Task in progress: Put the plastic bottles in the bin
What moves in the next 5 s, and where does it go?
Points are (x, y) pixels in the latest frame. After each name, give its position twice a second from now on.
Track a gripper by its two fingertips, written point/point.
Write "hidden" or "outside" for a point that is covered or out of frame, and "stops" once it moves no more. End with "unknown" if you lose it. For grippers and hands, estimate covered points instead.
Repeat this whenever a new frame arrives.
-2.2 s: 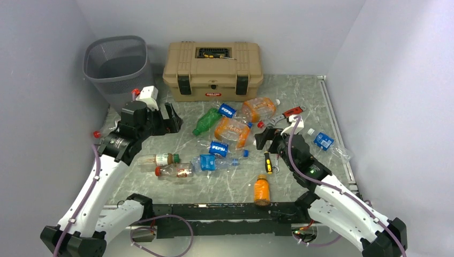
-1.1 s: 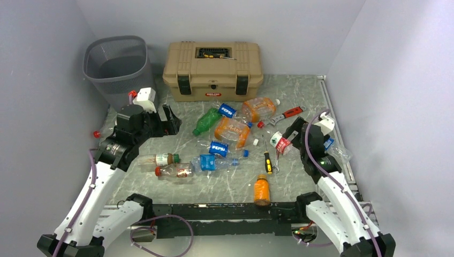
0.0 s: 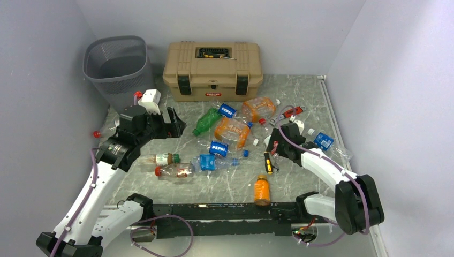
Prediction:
clear water bottle with red cap and red-white label: (277, 140) (275, 131) (274, 123) (265, 120) (245, 126) (224, 133) (214, 134) (210, 134) (188, 108) (153, 75) (124, 47)
robot's left gripper: (165, 124)/(185, 124) (166, 124)/(186, 124) (166, 124)/(186, 124) (169, 120)/(188, 122) (196, 103)/(205, 112) (206, 105)/(210, 112) (207, 113)/(211, 118) (206, 115)/(208, 118) (186, 95)/(191, 99) (134, 37)/(143, 37) (106, 25)/(115, 23)
robot's right gripper: (270, 147)/(289, 153) (270, 148)/(287, 153) (273, 144)/(284, 147) (255, 137)/(262, 134) (233, 153)/(236, 145) (220, 155)/(224, 148) (213, 154)/(218, 146) (208, 158)/(219, 143) (231, 153)/(244, 141) (244, 152)/(261, 146) (248, 156)/(265, 150)

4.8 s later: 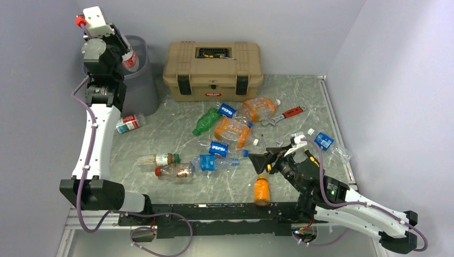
clear water bottle with red cap and red-white label: (126, 54) (118, 31) (130, 68) (128, 78) hidden hidden hidden hidden hidden hidden hidden
small orange juice bottle: (262, 190) (262, 190) (262, 190) (262, 190) (262, 190) (262, 190) (262, 190) (262, 190) (262, 190) (262, 190) (249, 179)
robot's left gripper: (109, 31)/(117, 29) (98, 6)/(107, 5) (120, 52)/(126, 50) (113, 56)/(135, 50) (136, 44)/(165, 48) (168, 114)/(188, 118) (164, 114)/(185, 115) (161, 117)/(183, 116) (165, 118)/(186, 118) stops
robot's right gripper: (249, 153)/(266, 148) (246, 159)/(263, 153) (242, 161)/(259, 155) (243, 161)/(261, 156) (248, 152)/(267, 147) (271, 137)/(292, 142) (261, 139)/(279, 145) (248, 174)/(268, 177) (254, 186)/(273, 189) (255, 192)/(271, 194) (240, 181)/(253, 178)

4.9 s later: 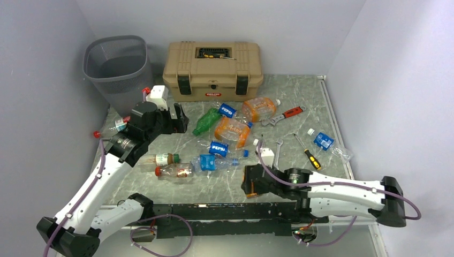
small orange juice bottle: (252, 182) (227, 155) (221, 151) (214, 152) (212, 150) (209, 148) (205, 144) (201, 139) (194, 134) (182, 116) (159, 80)
robot's left gripper: (167, 118)/(188, 119) (184, 120)/(200, 129) (204, 126)/(213, 142) (210, 131)/(215, 144) (212, 134)/(216, 146) (213, 138)/(215, 145) (208, 132)/(212, 139) (199, 125)/(205, 130) (192, 121)/(199, 126) (175, 98)/(184, 102) (153, 66)/(165, 67)
robot's right gripper: (243, 185)/(258, 183) (219, 163)/(230, 152) (211, 159)/(222, 147) (203, 161)/(213, 148) (201, 158)/(211, 144) (199, 157)/(209, 144) (199, 161)/(214, 143) (214, 156)/(232, 142) (229, 149)/(249, 142) (239, 151)/(260, 146) (246, 156)/(265, 152)

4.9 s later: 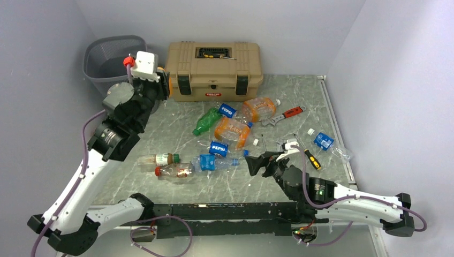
small orange juice bottle: (165, 83) (117, 54) (132, 54) (138, 62) hidden hidden (128, 85) stops
robot's left gripper: (156, 69)/(168, 72) (98, 35)/(110, 32) (118, 36)/(127, 34) (120, 48)/(141, 43) (135, 60)/(160, 58) (151, 132)/(171, 129) (157, 135)/(177, 132) stops
robot's right gripper: (246, 156)/(265, 151) (243, 160)/(261, 155) (243, 163)/(260, 157) (242, 165)/(260, 157) (237, 164)/(255, 156) (226, 156)/(245, 150) (243, 140)/(261, 142) (248, 133)/(261, 142) (249, 135)/(259, 145) (250, 139)/(254, 144) (249, 138)/(253, 142)

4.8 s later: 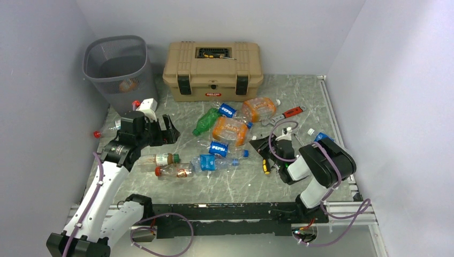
large flattened bottle with orange label: (231, 131) (231, 131) (231, 131) (228, 131) (229, 133) (233, 135) (227, 155) (221, 169) (217, 166) (215, 162) (216, 150)
green plastic bottle: (206, 121) (206, 121) (206, 121) (204, 120) (201, 119) (196, 117) stops
clear Pepsi bottle: (222, 149) (222, 149) (221, 149) (220, 149) (221, 152) (223, 158) stops
clear bottle with light blue label and blue cap: (214, 163) (214, 163) (214, 163) (214, 163) (215, 167) (216, 173) stops
yellow and black screwdriver: (265, 156) (266, 156) (264, 156) (258, 155) stops
robot's left gripper: (160, 135)/(179, 133) (160, 135)/(179, 133) (160, 135)/(179, 133) (160, 134)/(179, 133) (160, 134)/(179, 133) (160, 134)/(179, 133) (171, 131)/(188, 131) (210, 137)/(216, 143) (211, 147)/(216, 154) (213, 153)/(217, 159) (214, 144)/(216, 151)
robot's right gripper: (250, 141)/(251, 143) (245, 136)/(254, 144) (236, 134)/(244, 145) (233, 129)/(240, 139) (233, 126)/(239, 135) (241, 132)/(248, 136) (239, 138)/(247, 134) (227, 160)/(232, 151) (223, 157)/(226, 148) (221, 151)/(224, 141) (225, 153)/(231, 136)

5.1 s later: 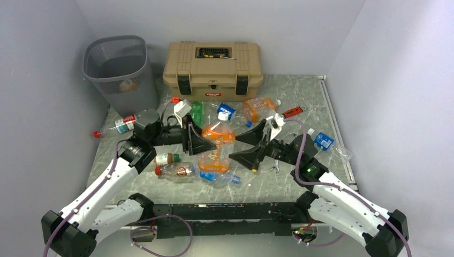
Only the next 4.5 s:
large flattened bottle with orange label: (217, 146) (218, 136) (220, 137) (219, 139) (217, 140) (215, 139) (204, 127) (183, 103) (159, 79) (135, 55)
robot's left gripper: (213, 139)/(216, 146) (215, 130)/(217, 136) (205, 120)/(214, 131) (203, 100)/(217, 109) (209, 109)/(221, 117) (215, 117)/(219, 119) (206, 112)/(211, 115) (167, 70)/(175, 72) (120, 25)/(130, 25) (108, 26)/(117, 25)
robot's right gripper: (229, 154)/(234, 138) (218, 153)/(220, 141) (216, 153)/(219, 144) (218, 154)/(225, 145) (217, 154)/(224, 145) (216, 154)/(223, 145) (212, 157)/(226, 141) (235, 146)/(252, 136) (233, 155)/(250, 146) (232, 164)/(247, 154)

